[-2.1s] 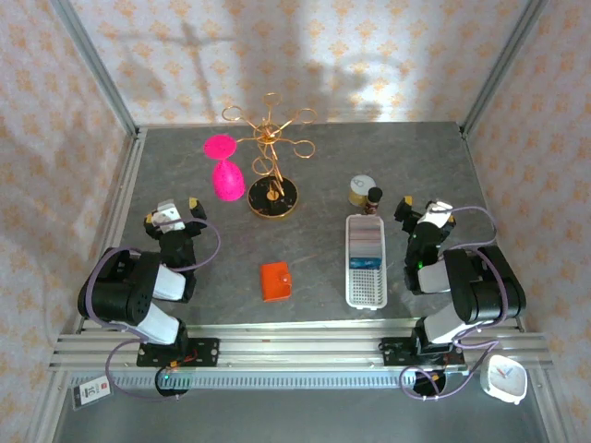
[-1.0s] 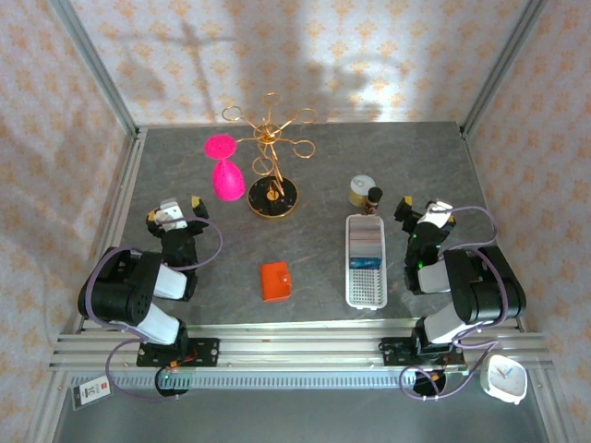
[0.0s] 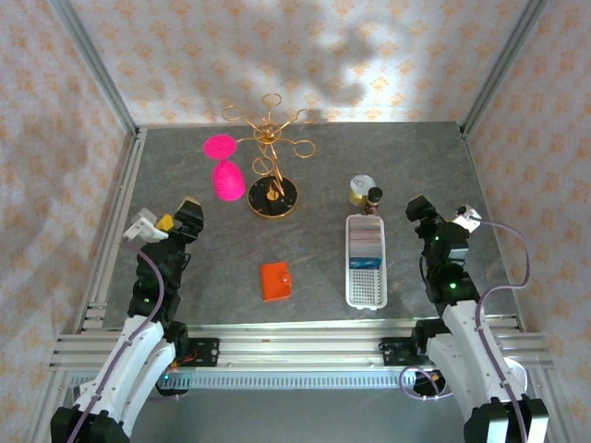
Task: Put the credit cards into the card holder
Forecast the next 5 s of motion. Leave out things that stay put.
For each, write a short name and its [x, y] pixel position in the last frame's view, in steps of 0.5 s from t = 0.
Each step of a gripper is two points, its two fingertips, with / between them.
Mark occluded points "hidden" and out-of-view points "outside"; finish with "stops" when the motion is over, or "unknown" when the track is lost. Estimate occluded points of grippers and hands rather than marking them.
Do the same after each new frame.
orange card holder: [275, 281] [275, 281] [275, 281] [275, 281] [276, 281] [277, 281] [279, 280] [282, 275] [289, 264] [288, 257] [281, 253]
robot's left gripper: [168, 214]/[188, 198] [211, 236]/[226, 221] [232, 252]/[249, 240] [234, 262]/[248, 254] [242, 274]/[256, 267] [256, 282]/[269, 277] [264, 284]/[273, 280] [273, 277]/[274, 277] [278, 256]/[278, 256] [285, 258]/[286, 258] [276, 255]/[276, 255]
robot's right gripper: [422, 198]/[443, 220] [391, 206]/[407, 221] [312, 236]/[326, 239] [287, 264]/[290, 264] [287, 273]/[288, 273] [290, 274]/[291, 274] [290, 274]/[291, 274] [297, 275]/[299, 276] [298, 254]/[312, 256] [294, 255]/[312, 257] [299, 256]/[317, 260]

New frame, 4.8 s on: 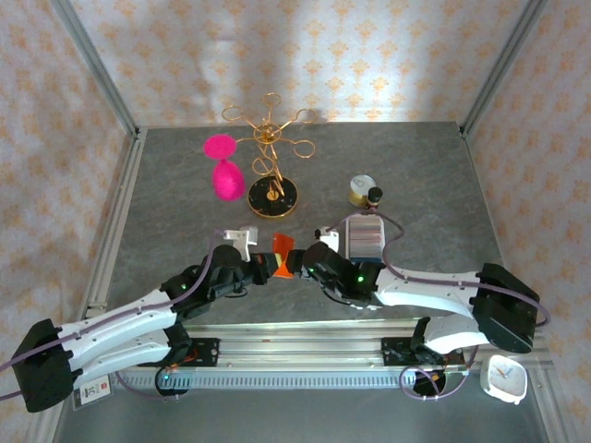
orange card holder: [283, 256] [279, 248] [283, 249] [284, 249] [285, 251] [286, 256] [286, 262] [287, 268] stops
robot's left gripper: [279, 256]/[279, 256] [272, 250]/[273, 250] [275, 250]/[275, 250] [277, 251]/[277, 251] [278, 253]/[278, 253] [277, 262]/[278, 262] [263, 270]/[279, 266] [262, 268]/[282, 264] [262, 266]/[280, 262] [254, 266]/[273, 263] [273, 262]/[294, 261]
robot's right gripper: [293, 256]/[311, 258] [312, 258]/[330, 261] [301, 250]/[315, 252] [294, 251]/[303, 251] [300, 254]/[301, 254] [302, 262]/[302, 262] [300, 266]/[301, 266] [300, 267]/[300, 267] [302, 268]/[302, 268] stops

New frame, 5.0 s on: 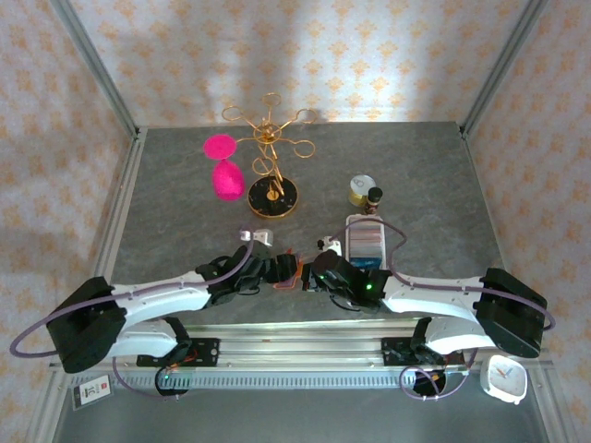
orange card holder: [288, 269] [290, 268] [288, 273] [286, 273] [280, 273] [287, 273] [289, 272] [290, 272] [291, 273] [296, 272] [303, 270]
robot's left gripper: [273, 262]/[294, 261] [265, 263]/[282, 262] [257, 275]/[264, 274] [258, 278]/[264, 276] [261, 277]/[267, 275] [270, 268]/[277, 266] [272, 261]/[281, 259] [271, 264]/[281, 262] [274, 262]/[284, 260] [269, 260]/[280, 257] [276, 260]/[290, 256]
robot's right gripper: [304, 269]/[305, 269] [308, 268]/[309, 268] [323, 273]/[324, 273] [318, 265]/[328, 267] [308, 260]/[315, 260] [305, 269]/[312, 269] [305, 275]/[316, 275] [298, 272]/[317, 271] [293, 272]/[303, 270] [320, 273]/[321, 273] [320, 274]/[320, 274]

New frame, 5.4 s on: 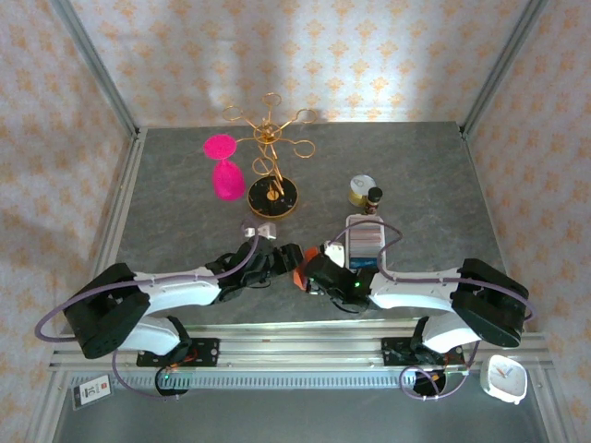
orange card holder: [308, 269] [310, 269] [309, 269] [309, 269] [304, 270] [300, 272] [297, 273] [294, 274] [291, 277] stops
robot's left gripper: [287, 256]/[300, 251] [290, 255]/[296, 253] [288, 255]/[301, 251] [295, 260]/[300, 258] [283, 264]/[283, 264] [279, 264]/[279, 264] [279, 264]/[279, 264] [276, 267]/[276, 267] [269, 276]/[269, 276] stops
robot's right gripper: [315, 274]/[315, 274] [316, 275]/[316, 276] [315, 276]/[316, 276] [316, 276]/[316, 276] [318, 278]/[319, 279] [315, 268]/[325, 270] [299, 266]/[308, 266] [306, 278]/[317, 278] [294, 277]/[306, 277] [284, 279]/[295, 280] [275, 273]/[285, 275]

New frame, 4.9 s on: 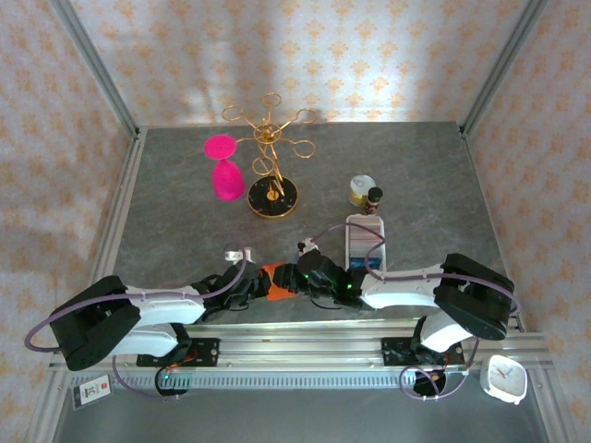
robot's left gripper: [269, 278]/[269, 278] [269, 278]/[269, 278] [269, 278]/[269, 278] [269, 278]/[269, 278] [261, 275]/[270, 272] [282, 254]/[283, 253] [289, 257]/[289, 257] [285, 264]/[286, 264] [283, 267]/[283, 267] [280, 269]/[280, 269] [274, 258]/[277, 257]
robot's right gripper: [275, 274]/[284, 276] [291, 270]/[300, 272] [303, 275]/[313, 276] [289, 275]/[301, 277] [286, 277]/[294, 279] [285, 277]/[291, 278] [284, 279]/[294, 280] [282, 281]/[292, 282] [292, 278]/[299, 279] [297, 281]/[297, 281] [290, 282]/[291, 282]

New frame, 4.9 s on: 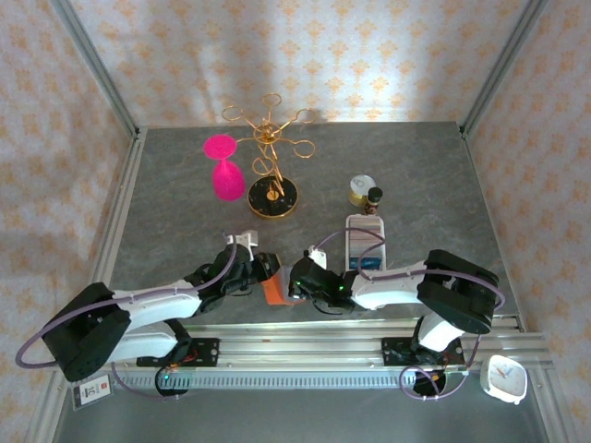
orange card holder: [285, 283] [276, 289] [271, 291] [271, 292] [273, 291] [276, 289] [278, 287] [280, 287] stops
robot's left gripper: [276, 260]/[279, 259] [262, 255]/[265, 253] [260, 260]/[263, 259] [257, 277]/[257, 277] [257, 286]/[257, 286] [263, 278]/[264, 278] [271, 278]/[274, 278] [271, 284]/[275, 284] [270, 285]/[276, 284] [271, 284]/[272, 284] [273, 281]/[273, 281]
robot's right gripper: [293, 281]/[294, 281] [276, 283]/[278, 283] [263, 289]/[269, 289] [265, 289]/[269, 289] [269, 284]/[273, 285] [284, 277]/[288, 279] [291, 278]/[292, 278] [295, 276]/[295, 276] [296, 277]/[296, 277] [300, 279]/[300, 279] [308, 253]/[313, 255]

